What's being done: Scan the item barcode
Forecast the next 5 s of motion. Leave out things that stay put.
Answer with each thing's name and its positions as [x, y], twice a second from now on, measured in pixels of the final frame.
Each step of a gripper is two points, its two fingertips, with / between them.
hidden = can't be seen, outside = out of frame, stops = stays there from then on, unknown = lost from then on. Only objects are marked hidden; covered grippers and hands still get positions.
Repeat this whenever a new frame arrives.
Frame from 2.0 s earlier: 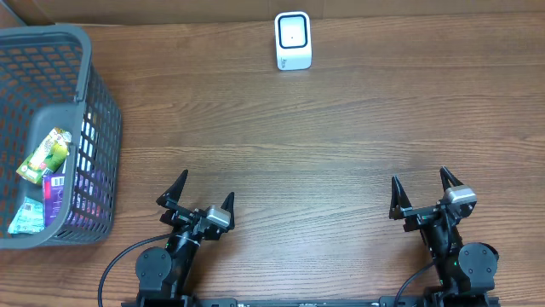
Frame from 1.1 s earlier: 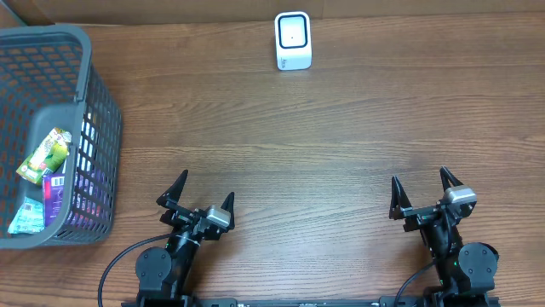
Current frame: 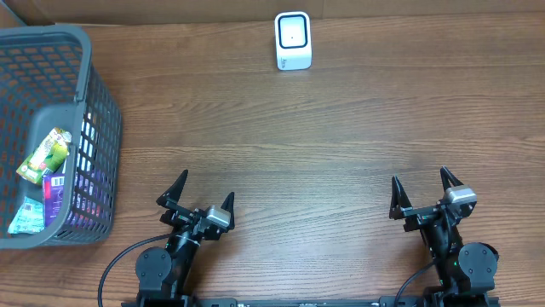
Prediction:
left gripper: [186, 170]/[232, 193] [185, 170]/[232, 192] [177, 170]/[228, 186] [182, 138]/[228, 155] [196, 94]/[230, 114] [203, 89]/[225, 98] [165, 94]/[180, 99] [61, 115]/[77, 123] [31, 131]/[50, 144] [44, 148]/[60, 167] [51, 166]/[60, 193]
right gripper: [394, 177]/[443, 167] [394, 177]/[443, 167] [391, 178]/[438, 169] [395, 165]/[443, 158] [401, 144]/[448, 138] [401, 123]/[425, 118] [400, 111]/[412, 106] [400, 112]/[412, 107] [397, 113]/[408, 107] [393, 114]/[404, 107] [391, 114]/[402, 107]

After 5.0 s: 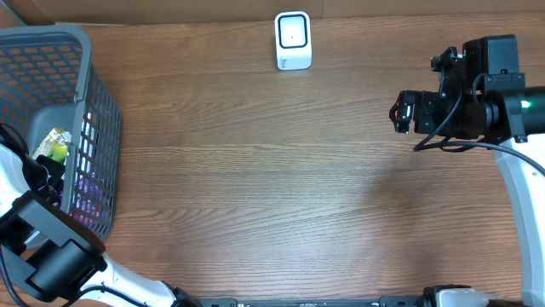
purple packet: [72, 199] [28, 159] [65, 90] [209, 99] [279, 130] [293, 143] stops
left gripper: [51, 166]/[60, 193] [4, 139]/[14, 145] [36, 58]/[46, 70] [197, 67]/[202, 78] [272, 102]/[278, 106] [276, 125]/[290, 119] [235, 4]/[241, 34] [53, 64]/[75, 94] [35, 101]/[55, 122] [41, 115]/[61, 137] [53, 122]/[71, 138]

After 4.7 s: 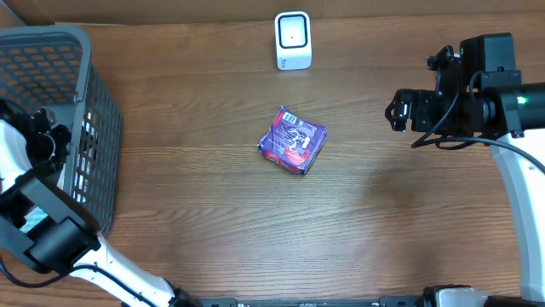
purple packet: [293, 141] [293, 141] [293, 141] [293, 141] [293, 141] [293, 141] [293, 141] [303, 142] [317, 145] stops
white tube with gold cap: [78, 162] [78, 162] [78, 162] [99, 117] [120, 71] [192, 75] [240, 116] [262, 142] [275, 148] stops
left gripper: [49, 115]/[70, 139] [55, 126]/[72, 138] [61, 136]/[73, 136] [87, 92]/[96, 101] [113, 48]/[119, 65] [193, 55]/[198, 72] [244, 98]/[250, 109] [263, 123]/[270, 134] [256, 90]/[263, 111] [196, 47]/[202, 78] [111, 72]/[122, 96]

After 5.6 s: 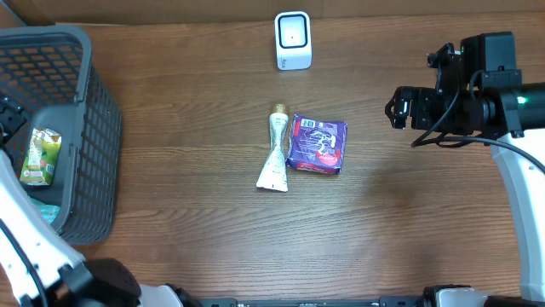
green and yellow pouch: [41, 157] [41, 157] [41, 157] [44, 142] [20, 63] [152, 58] [250, 133] [252, 139] [255, 144] stops
left gripper: [9, 101]/[26, 118] [39, 117]/[56, 138] [44, 137]/[59, 156] [47, 128]/[60, 146] [30, 55]/[45, 85] [157, 56]/[163, 90] [251, 125]/[254, 149] [210, 84]/[216, 114] [169, 43]/[179, 78] [24, 116]/[42, 130] [49, 157]/[61, 179]

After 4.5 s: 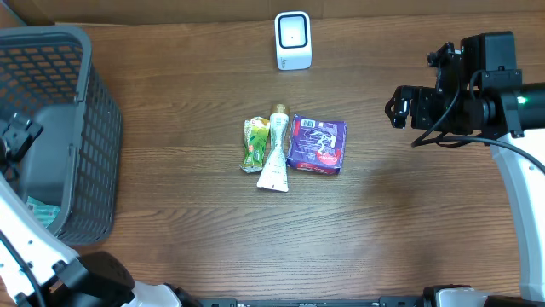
purple packet: [317, 145] [317, 145] [317, 145] [317, 145] [317, 145] [317, 145] [317, 145] [317, 145] [330, 142] stops
white tube with gold cap: [275, 148] [275, 148] [275, 148] [275, 148] [275, 148] [275, 148] [275, 148] [275, 148] [291, 150] stops
green and yellow pouch: [255, 144] [255, 144] [255, 144] [255, 144] [255, 144] [255, 144] [255, 144] [255, 144] [266, 145] stops
teal packet: [35, 217] [35, 217] hidden hidden [37, 182] [59, 74] [171, 101] [223, 135] [232, 146] stops
left gripper: [24, 116]/[42, 130] [49, 157]/[61, 179] [46, 168]/[59, 188] [43, 180]/[56, 196] [36, 171]/[48, 183] [70, 72]/[83, 102] [182, 90]/[186, 118] [232, 131]/[234, 155] [261, 142]/[258, 170] [258, 110]/[256, 141] [241, 72]/[242, 106]
right gripper: [386, 110]/[398, 103] [386, 110]/[398, 103] [385, 111]/[397, 104] [385, 112]/[397, 105] [385, 113]/[397, 106] [385, 111]/[397, 104] [385, 111]/[397, 104] [385, 110]/[397, 103] [381, 109]/[393, 104] [365, 121]/[377, 119] [347, 138]/[359, 139]

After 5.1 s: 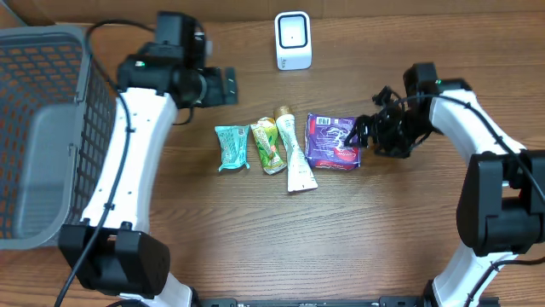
purple packet: [333, 142] [332, 144] [336, 145] [326, 114] [336, 62] [332, 34] [324, 14] [307, 13] [313, 10] [310, 12] [303, 56]
left gripper: [232, 69]/[235, 102] [214, 64]/[221, 98] [203, 61]/[213, 95] stops
right gripper: [345, 143]/[356, 145] [342, 150]/[352, 152] [344, 153]/[353, 155] [336, 123]/[345, 126] [342, 76]/[349, 76] [339, 40]/[340, 44] [332, 8]/[325, 19] [318, 11]/[312, 20] [323, 9]/[317, 19] [321, 11]/[314, 20] [316, 54]/[311, 50]

